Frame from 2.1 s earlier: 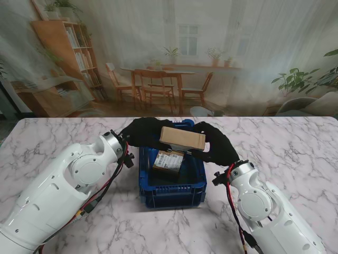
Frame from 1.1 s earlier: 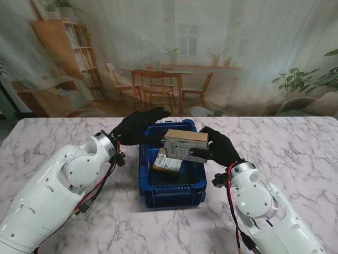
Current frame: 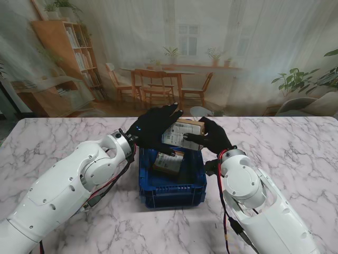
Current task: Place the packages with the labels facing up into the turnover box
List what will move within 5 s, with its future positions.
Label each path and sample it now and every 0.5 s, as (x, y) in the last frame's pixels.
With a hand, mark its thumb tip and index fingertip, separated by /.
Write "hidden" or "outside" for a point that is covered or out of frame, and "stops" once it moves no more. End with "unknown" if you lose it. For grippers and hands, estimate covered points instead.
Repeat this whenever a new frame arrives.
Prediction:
cardboard package with white label: (183, 134) (181, 137) (182, 137) (182, 137) (182, 137) (181, 138) (179, 137) (176, 137) (177, 139) (177, 151) (173, 158)
left hand: (175, 155)/(183, 112) (176, 154)/(186, 112) (178, 154)/(189, 114) (178, 152)/(190, 116) (176, 150)/(188, 117) (174, 155)/(185, 121) (173, 155)/(182, 121) (172, 156)/(179, 121) (174, 158)/(180, 123) (175, 169)/(181, 134) (170, 175)/(176, 140)
right hand: (184, 136)/(196, 122) (180, 138)/(193, 124) (180, 138)/(193, 125) (181, 138)/(194, 126) (181, 137)/(194, 126) (181, 138)/(193, 127) (183, 134)/(194, 124) (189, 130)/(196, 118) (220, 141)/(231, 124) (226, 150)/(237, 134) (224, 152)/(234, 136)

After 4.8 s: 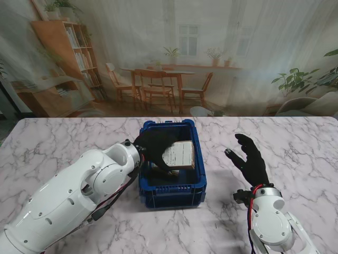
cardboard package with white label: (173, 156) (172, 161) (173, 163) (172, 166) (175, 168) (174, 175) (174, 181) stops
left hand: (171, 173)/(176, 139) (169, 178)/(176, 144) (169, 180)/(177, 146) (168, 181)/(178, 148) (174, 183)/(178, 151) (174, 182)/(181, 149) (173, 179)/(181, 147) (168, 166)/(173, 137) (158, 139)/(156, 116) (138, 136)/(134, 119) (139, 144)/(135, 132)
right hand: (226, 151)/(236, 135) (222, 153)/(230, 138) (221, 153)/(228, 139) (221, 153)/(228, 139) (221, 153)/(228, 139) (222, 153)/(230, 137) (222, 153)/(230, 137) (220, 153)/(228, 137) (218, 152)/(222, 136) (211, 151)/(212, 138) (209, 154)/(208, 143)

